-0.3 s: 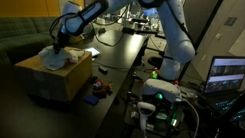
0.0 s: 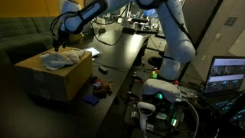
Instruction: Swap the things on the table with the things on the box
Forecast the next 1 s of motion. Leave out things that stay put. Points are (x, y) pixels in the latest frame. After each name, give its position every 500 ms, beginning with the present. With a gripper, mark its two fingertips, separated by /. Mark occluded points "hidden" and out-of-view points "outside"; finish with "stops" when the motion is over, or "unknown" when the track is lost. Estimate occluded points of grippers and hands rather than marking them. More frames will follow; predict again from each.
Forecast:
gripper: (63, 48)/(57, 51) (69, 42)/(61, 46) (88, 37)/(83, 41)

